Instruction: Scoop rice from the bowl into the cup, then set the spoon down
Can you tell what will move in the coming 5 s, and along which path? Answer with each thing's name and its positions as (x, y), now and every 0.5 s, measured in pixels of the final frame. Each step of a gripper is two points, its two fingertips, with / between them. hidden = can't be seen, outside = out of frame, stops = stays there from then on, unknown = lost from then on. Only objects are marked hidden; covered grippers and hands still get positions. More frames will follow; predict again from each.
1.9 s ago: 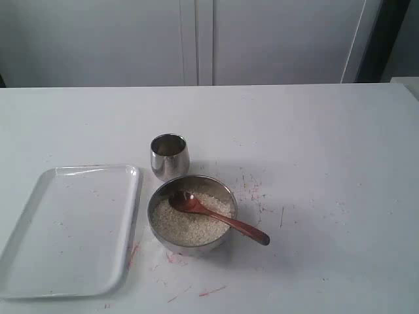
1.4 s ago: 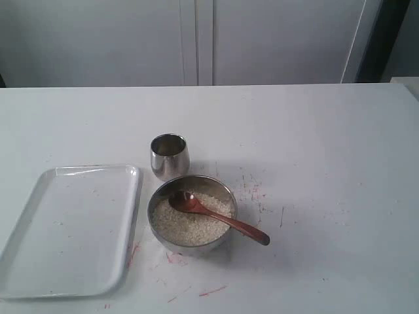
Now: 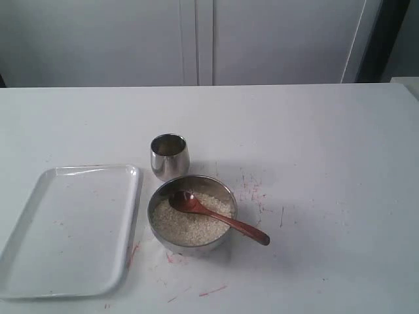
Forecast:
robot's right gripper: outside outside (312, 58)/(312, 58) (337, 31)/(337, 31) (270, 118)/(270, 118) (251, 213)/(251, 213) (255, 220)/(256, 220) (252, 217)/(265, 214) (239, 170)/(248, 166) (229, 149)/(237, 146) (223, 115)/(231, 109)

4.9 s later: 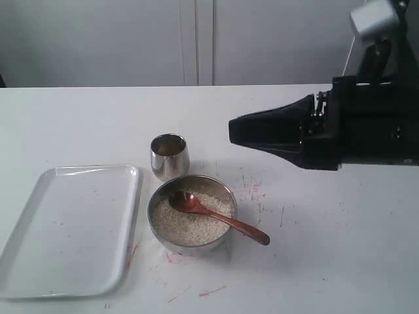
robot's right gripper: (226, 133)/(233, 129) (245, 12)/(257, 1) (306, 30)/(322, 21) (286, 130)/(297, 120) (275, 186)/(286, 167) (261, 203)/(284, 166) (252, 225)/(276, 189) (220, 215)/(250, 182) (213, 232)/(245, 198) (230, 262)/(258, 225) (244, 263)/(267, 226)

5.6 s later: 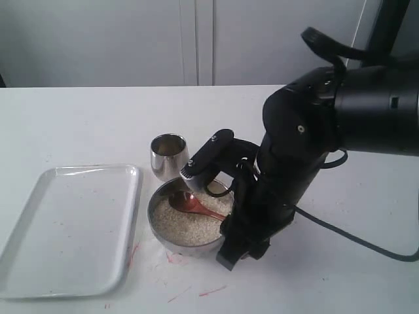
brown wooden spoon: (218, 217) (218, 217) (218, 217) (217, 217) (216, 218) (217, 215) (221, 206) (225, 198) (221, 186) hidden hidden
robot's right gripper: (237, 255)/(259, 222) (244, 254)/(264, 220) (247, 262)/(264, 232) (250, 256)/(261, 238) (253, 253)/(260, 242) (259, 249)/(265, 238) (274, 223)/(278, 211) (287, 194)/(288, 180) (286, 175)/(285, 161) (291, 199)/(288, 186) (283, 213)/(281, 200)

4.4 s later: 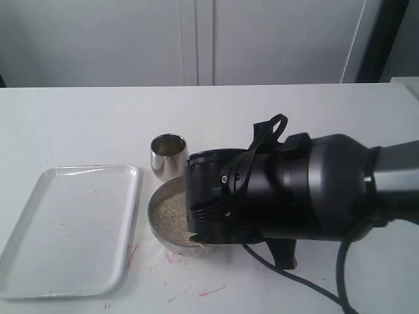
brown wooden spoon: hidden hidden hidden (219, 221) (213, 219) (210, 212) (213, 203) (213, 192) (202, 156) (207, 140) (208, 132)
robot's right gripper: (291, 197)/(288, 184) (286, 209)/(284, 195) (282, 229)/(282, 216) (275, 247)/(279, 234) (270, 250)/(275, 237) (261, 249)/(266, 236) (258, 241)/(265, 229) (249, 234)/(256, 223) (238, 196)/(246, 186) (241, 169)/(249, 161) (239, 164)/(247, 155)

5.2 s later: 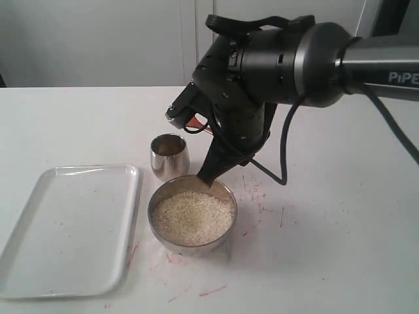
brown wooden spoon: (206, 129) (204, 129) (204, 124) (200, 122) (194, 124) (195, 123) (198, 121) (200, 119) (202, 119) hidden hidden
robot's right gripper: (239, 160)/(246, 151) (240, 157)/(246, 148) (244, 148)/(249, 138) (240, 146)/(244, 136) (237, 140)/(240, 130) (240, 135)/(243, 125) (246, 131)/(249, 120) (249, 124)/(251, 113) (254, 119)/(256, 109) (245, 118)/(246, 107) (249, 117)/(249, 106)

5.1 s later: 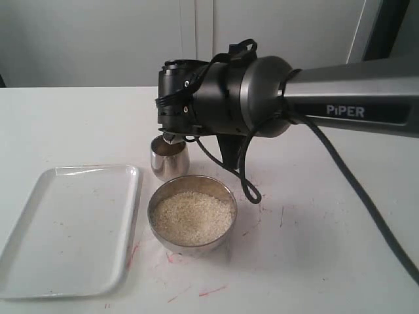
brown wooden spoon: hidden hidden (123, 98) (64, 124) (46, 172) (49, 186) (53, 197) (56, 204) (57, 209) (60, 216) (62, 221)
robot's right gripper: (249, 117)/(249, 105) (238, 136)/(240, 125) (161, 139)/(169, 130) (103, 181)/(114, 174) (79, 224)/(90, 216) (79, 230)/(90, 221) (83, 246)/(94, 237) (83, 248)/(94, 240) (84, 254)/(94, 246) (85, 261)/(96, 253) (89, 266)/(99, 258)

